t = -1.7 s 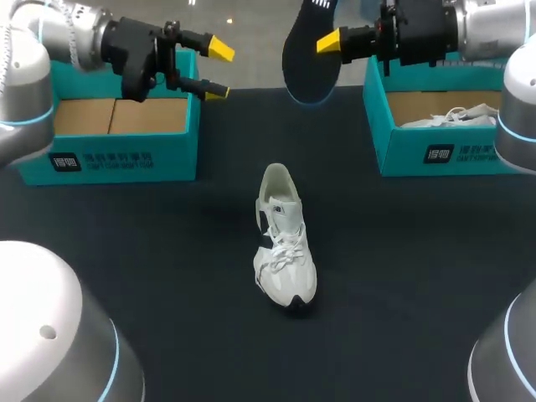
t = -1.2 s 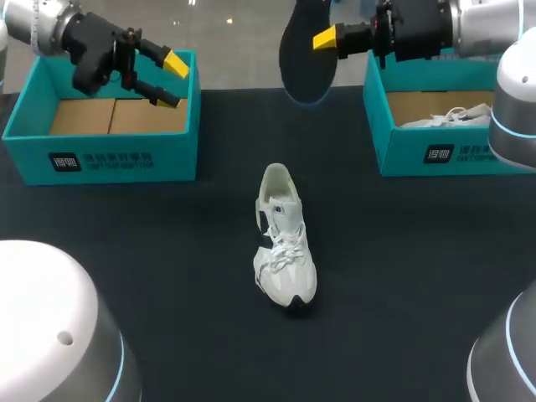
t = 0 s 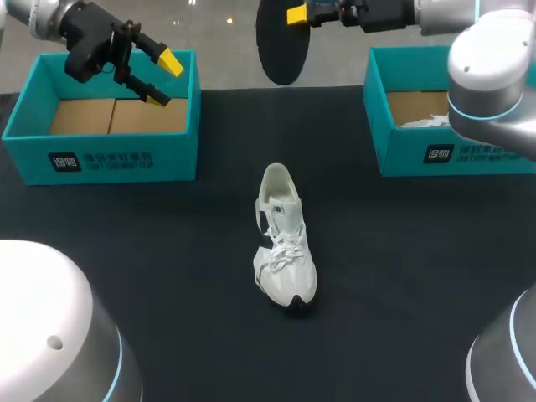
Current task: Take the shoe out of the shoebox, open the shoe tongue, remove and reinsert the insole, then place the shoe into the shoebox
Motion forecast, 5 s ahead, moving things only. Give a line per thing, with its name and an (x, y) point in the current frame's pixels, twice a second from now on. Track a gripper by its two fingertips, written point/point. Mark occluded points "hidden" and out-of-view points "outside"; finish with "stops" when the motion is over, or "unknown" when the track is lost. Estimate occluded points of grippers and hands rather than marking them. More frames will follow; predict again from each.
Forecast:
black insole: (285, 10) (276, 35) (284, 56) (288, 74) (292, 95) (291, 103) (291, 113) (291, 125) (288, 132) (281, 133) (280, 136)
right gripper: (287, 17)/(288, 20) (277, 47)/(278, 50) (286, 69)/(287, 72) (290, 89)/(291, 91) (295, 111)/(296, 114) (294, 119)/(295, 121) (293, 128)/(294, 130) (294, 139)/(295, 141) (291, 146)/(292, 148) (285, 147)/(285, 149) (282, 150)/(283, 152)

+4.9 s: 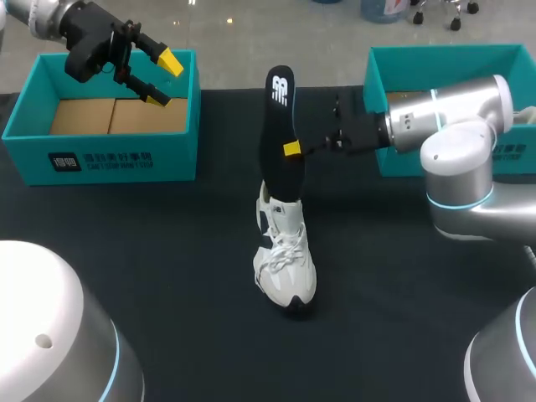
black insole: (281, 137) (273, 136) (274, 143) (281, 152) (283, 173) (283, 175) (283, 179) (284, 188) (284, 197) (283, 204) (282, 212)
right gripper: (284, 150)/(285, 152) (276, 149)/(276, 152) (276, 157)/(277, 159) (285, 165)/(286, 168) (286, 184)/(286, 187) (284, 182)/(284, 184) (283, 183)/(284, 185) (285, 189)/(286, 191) (286, 194)/(287, 196) (285, 197)/(286, 199) (284, 200)/(285, 202)

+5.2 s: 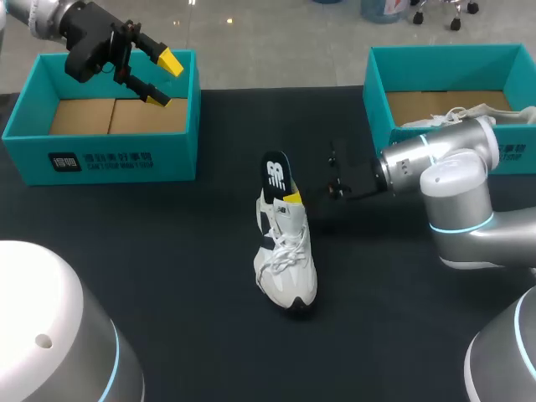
black insole: (282, 215) (281, 215) (281, 218) (283, 227) (284, 230) (284, 233) (286, 240) stops
right gripper: (284, 201)/(285, 203) (280, 194)/(281, 196) (278, 190)/(279, 193) (281, 198)/(282, 200) (280, 195)/(281, 198) (278, 192)/(279, 194) (280, 200)/(281, 203) (275, 196)/(276, 198) (272, 198)/(273, 201) (270, 198)/(271, 201) (269, 194)/(269, 197)

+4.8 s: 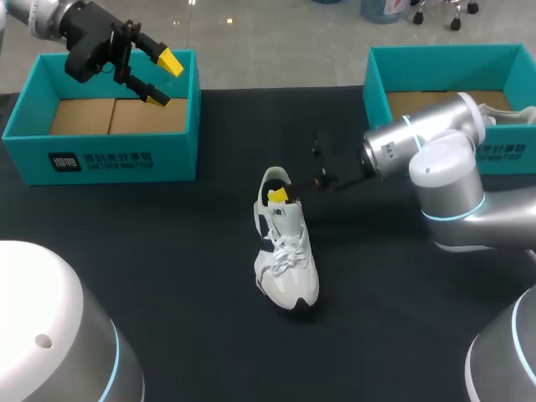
right gripper: (269, 198)/(270, 200) (268, 190)/(269, 193) (268, 183)/(269, 185) (265, 180)/(266, 182) (262, 175)/(263, 177) (261, 155)/(262, 158) (276, 135)/(278, 137) (280, 136)/(281, 138) (280, 147)/(283, 150) (280, 151)/(284, 153) (279, 169)/(284, 169)

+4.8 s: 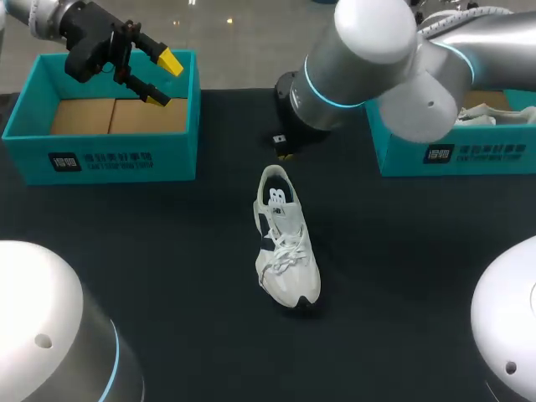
right gripper: (281, 157)/(285, 157) (276, 193)/(281, 193) (281, 204)/(286, 203) (283, 210)/(288, 209) (280, 205)/(286, 204) (277, 204)/(283, 203) (275, 203)/(280, 202) (280, 202)/(285, 199) (282, 206)/(287, 204) stops

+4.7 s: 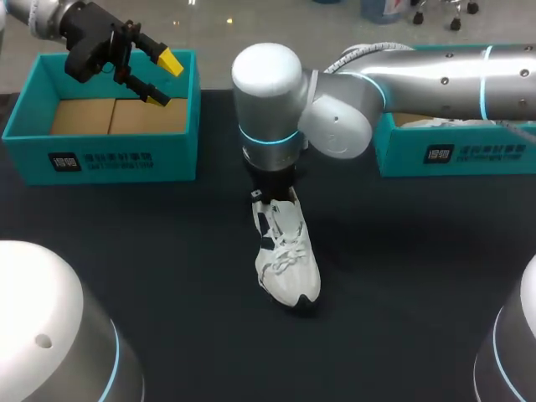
right gripper: (278, 209)/(283, 208) (279, 205)/(284, 204) (280, 202)/(285, 201) (282, 203)/(287, 202) (277, 208)/(295, 205) (263, 212)/(307, 203) (262, 216)/(314, 203) (264, 219)/(315, 203) (268, 230)/(319, 218) (270, 242)/(323, 229) (276, 236)/(301, 229)

